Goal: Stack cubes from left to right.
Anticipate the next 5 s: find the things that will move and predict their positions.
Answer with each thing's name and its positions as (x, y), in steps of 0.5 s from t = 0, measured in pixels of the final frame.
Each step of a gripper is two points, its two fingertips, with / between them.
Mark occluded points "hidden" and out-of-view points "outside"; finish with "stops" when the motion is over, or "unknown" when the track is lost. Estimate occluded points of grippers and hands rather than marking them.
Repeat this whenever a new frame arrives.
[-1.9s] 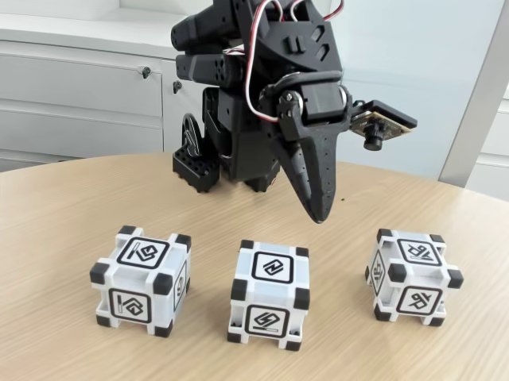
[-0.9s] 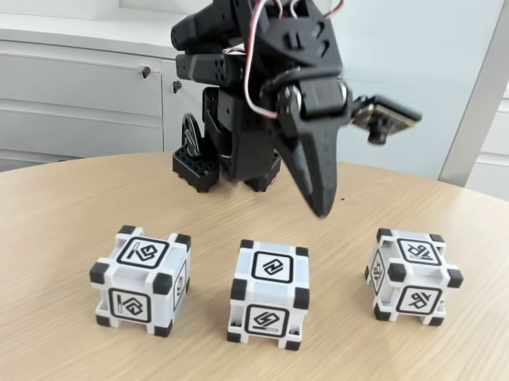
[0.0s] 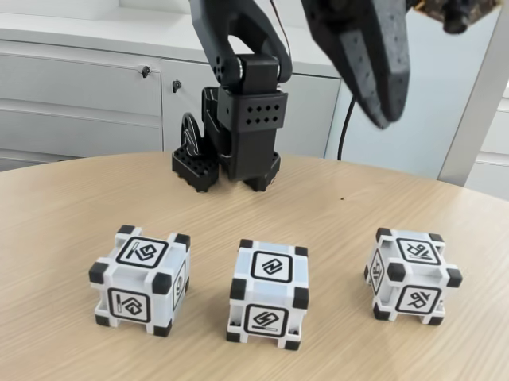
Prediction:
white cube with crossed-loop symbol: (413, 276) (413, 276) (413, 276) (413, 276) (413, 276) (413, 276) (413, 276) (413, 276) (413, 279) (414, 283) (414, 287)
black robot gripper: (383, 128)/(394, 121) (372, 184)/(448, 193) (394, 176)/(499, 161) (391, 181)/(507, 118) (363, 206)/(507, 173) (345, 224)/(494, 209) (336, 231)/(483, 230) (332, 236)/(481, 246) (342, 246)/(473, 258) (360, 259)/(463, 268) (379, 271)/(453, 278)

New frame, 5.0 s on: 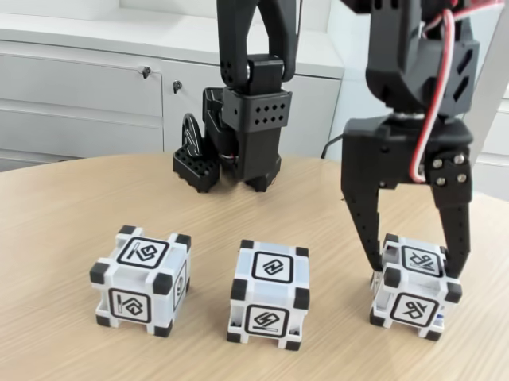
white cube with crossed-loop symbol: (414, 287) (414, 287) (414, 287) (412, 287) (398, 282) (387, 279) (393, 273) (418, 247) (450, 196) (415, 180) (312, 184)
black robot gripper: (379, 271)/(453, 278) (379, 271)/(453, 278) (356, 265)/(461, 282) (358, 265)/(458, 283) (355, 266)/(443, 287) (353, 266)/(431, 289) (358, 259)/(438, 282) (379, 231)/(469, 251) (402, 182)/(500, 184) (370, 168)/(459, 168) (291, 175)/(338, 181)

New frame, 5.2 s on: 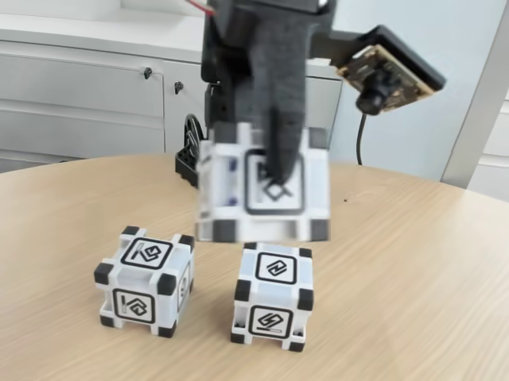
white cube with crossed-loop symbol: (264, 183) (237, 203) (209, 222) (189, 217) (175, 195) (161, 173) (155, 173) (127, 170) (130, 199) (132, 212) (130, 217)
white cube with S-shaped symbol: (273, 296) (271, 297) (269, 297) (267, 297) (265, 297) (263, 297) (257, 298) (248, 298) stops
black robot gripper: (256, 175)/(279, 183) (231, 194)/(250, 206) (206, 214)/(221, 229) (191, 210)/(201, 225) (181, 190)/(185, 202) (171, 169)/(170, 179) (165, 169)/(165, 180) (143, 167)/(134, 177) (142, 194)/(134, 210) (143, 201)/(140, 218) (140, 201)/(148, 215)

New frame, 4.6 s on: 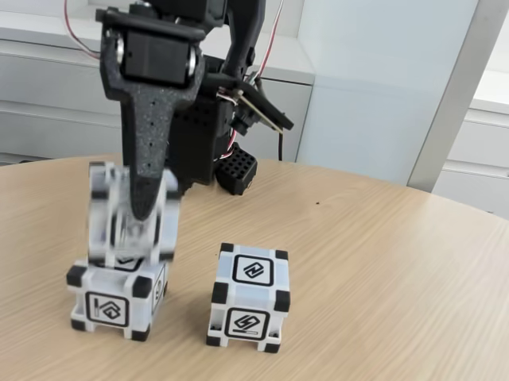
white cube with crossed-loop symbol: (133, 215) (130, 218) (128, 220) (134, 223) (140, 226) stops
black robot gripper: (143, 202)/(141, 220) (140, 200)/(149, 214) (143, 197)/(167, 206) (173, 189)/(222, 189) (203, 181)/(277, 173) (223, 192)/(300, 203) (223, 216)/(289, 256) (229, 230)/(285, 279) (239, 236)/(281, 298) (246, 245)/(275, 316) (246, 261)/(268, 321)

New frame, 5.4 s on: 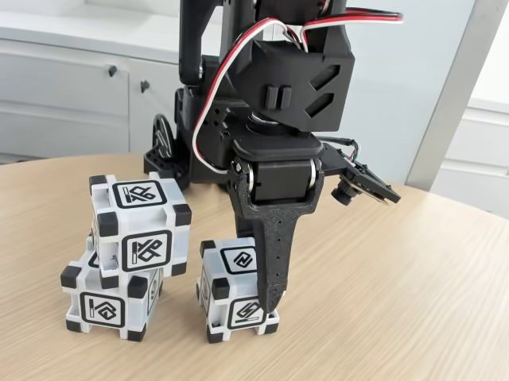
white cube with crossed-loop symbol: (141, 227) (141, 227) (141, 227) (140, 227) (135, 227) (131, 228) (130, 228) (129, 228) (132, 228) (148, 229) (150, 229)
white cube with S-shaped symbol: (240, 289) (243, 285) (255, 266) (266, 233) (274, 160) (281, 88) (287, 70) (287, 86) (280, 109) (276, 70) (280, 49)
black robot gripper: (248, 265)/(269, 313) (249, 260)/(270, 306) (255, 234)/(274, 273) (265, 198)/(280, 223) (266, 124)/(282, 129) (266, 50)/(284, 35) (272, 32)/(291, 11) (274, 49)/(296, 33) (268, 77)/(295, 69) (269, 46)/(294, 34) (274, 25)/(303, 11)

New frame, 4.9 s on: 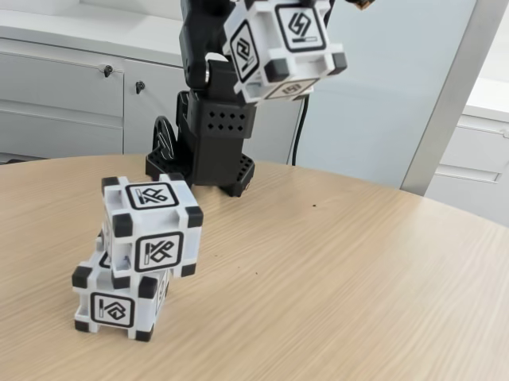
white cube with crossed-loop symbol: (151, 229) (153, 229) (163, 229) (166, 229) (164, 229) stops
white cube with S-shaped symbol: (285, 46) (254, 64) (212, 88) (188, 90) (176, 127) (165, 133) (156, 131) (146, 129) (149, 134) (155, 145) (161, 156)
black robot gripper: (278, 22)/(307, 6) (252, 41)/(277, 33) (220, 67)/(233, 67) (200, 71)/(202, 70) (190, 103)/(187, 109) (182, 108)/(175, 116) (174, 106)/(166, 114) (167, 104)/(156, 111) (168, 105)/(157, 106) (172, 108)/(157, 92) (175, 111)/(157, 78)

